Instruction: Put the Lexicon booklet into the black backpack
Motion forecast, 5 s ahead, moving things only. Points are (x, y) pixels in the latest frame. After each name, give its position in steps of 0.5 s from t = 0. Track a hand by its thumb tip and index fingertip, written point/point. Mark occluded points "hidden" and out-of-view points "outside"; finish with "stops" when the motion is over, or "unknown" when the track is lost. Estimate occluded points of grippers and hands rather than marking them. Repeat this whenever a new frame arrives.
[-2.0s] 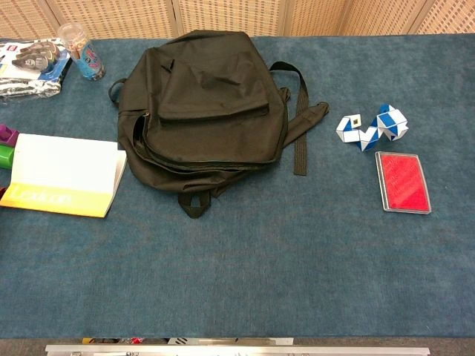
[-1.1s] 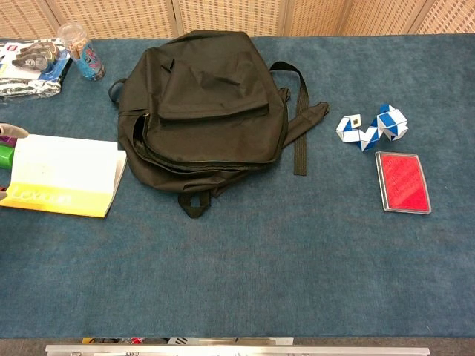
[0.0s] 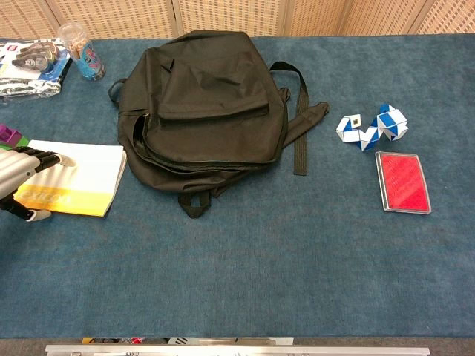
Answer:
white and yellow Lexicon booklet: (70, 178) (74, 178) (83, 163) (86, 153) (84, 147) (71, 143) (63, 144) (63, 147) (62, 147) (58, 145) (61, 148)
left hand: (50, 214)/(73, 163) (55, 212)/(77, 162) (65, 195)/(79, 159) (68, 173)/(75, 157) (70, 154)/(72, 146) (52, 141)/(56, 133) (33, 137)/(40, 128) (27, 138)/(36, 129) (24, 138)/(33, 128) (18, 136)/(27, 127) (22, 139)/(32, 129)
right hand: outside outside outside outside outside outside (359, 177)/(325, 114) (308, 176)/(276, 123) (259, 177)/(229, 133) (241, 164)/(217, 121) (243, 130)/(223, 99)

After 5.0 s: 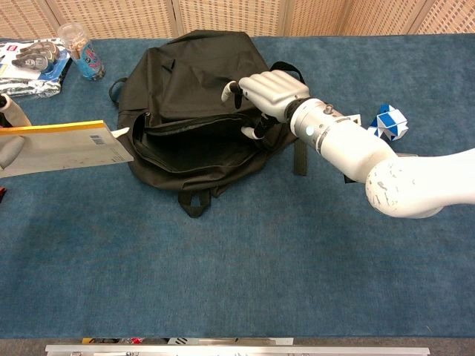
white and yellow Lexicon booklet: (61, 148) (60, 147) (70, 142) (99, 136) (134, 133) (148, 131) (176, 126) (199, 123) (205, 128) (206, 125) (197, 114)
black backpack: (204, 113) (205, 115) (205, 117) (205, 116) (204, 112) (203, 109) (203, 108) (203, 108) (202, 105) stops
left hand: (22, 139)/(32, 129) (21, 138)/(31, 129) (30, 133)/(41, 123) (68, 125)/(78, 116) (112, 120)/(121, 111) (132, 119)/(138, 110) (160, 112)/(165, 103) (184, 105)/(189, 98) (194, 115)/(198, 106) (198, 114)/(202, 107) (189, 106)/(191, 98)
right hand: (243, 130)/(223, 99) (234, 138)/(217, 114) (226, 116)/(215, 91) (211, 79)/(207, 50) (197, 57)/(200, 27) (198, 52)/(201, 20) (193, 50)/(197, 19) (188, 49)/(192, 19) (190, 42)/(195, 12) (191, 36)/(197, 5) (193, 36)/(200, 4)

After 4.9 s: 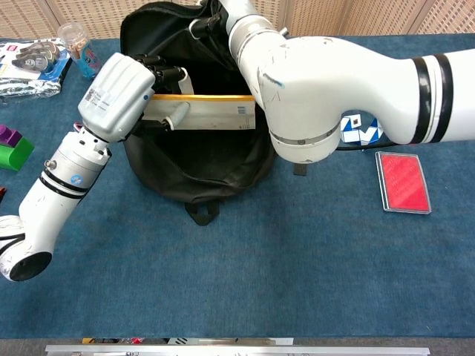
white and yellow Lexicon booklet: (196, 113) (200, 118) (199, 105) (212, 116) (221, 121) (210, 112) (204, 111) (203, 116) (201, 121) stops
left hand: (188, 105)/(190, 96) (195, 112)/(196, 105) (193, 99)/(194, 91) (208, 115)/(210, 106) (217, 128)/(221, 119) (205, 110)/(207, 101) (201, 108)/(201, 99) (202, 123)/(203, 113) (202, 135)/(213, 100) (189, 138)/(211, 82) (177, 138)/(199, 86)
right hand: (193, 36)/(200, 4) (194, 36)/(200, 4) (195, 31)/(202, 1) (194, 27)/(201, 0) (194, 24)/(201, 0) (194, 24)/(202, 0) (194, 25)/(202, 0) (198, 28)/(205, 0) (201, 27)/(208, 0) stops

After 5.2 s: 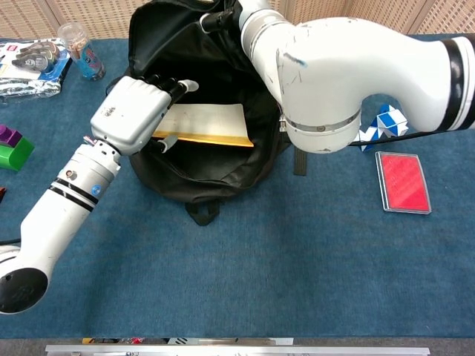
black backpack: (206, 99) (207, 99) (207, 99) (206, 99) (208, 99) (209, 100) (208, 105) (207, 113) (207, 116) (208, 118) (209, 119)
left hand: (176, 137)/(197, 86) (175, 137)/(196, 88) (174, 140)/(195, 91) (174, 139)/(194, 92) (167, 138)/(185, 88) (137, 142)/(152, 89) (89, 138)/(96, 76) (69, 133)/(73, 68) (61, 130)/(62, 62) (57, 126)/(56, 57) (45, 125)/(43, 54)
right hand: (203, 30)/(211, 1) (206, 30)/(212, 1) (205, 31)/(212, 1) (202, 31)/(210, 1) (207, 29)/(215, 0) (212, 30)/(219, 1) (210, 43)/(214, 13) (193, 72)/(194, 45) (184, 97)/(187, 43) (195, 102)/(192, 35) (261, 85)/(257, 30)

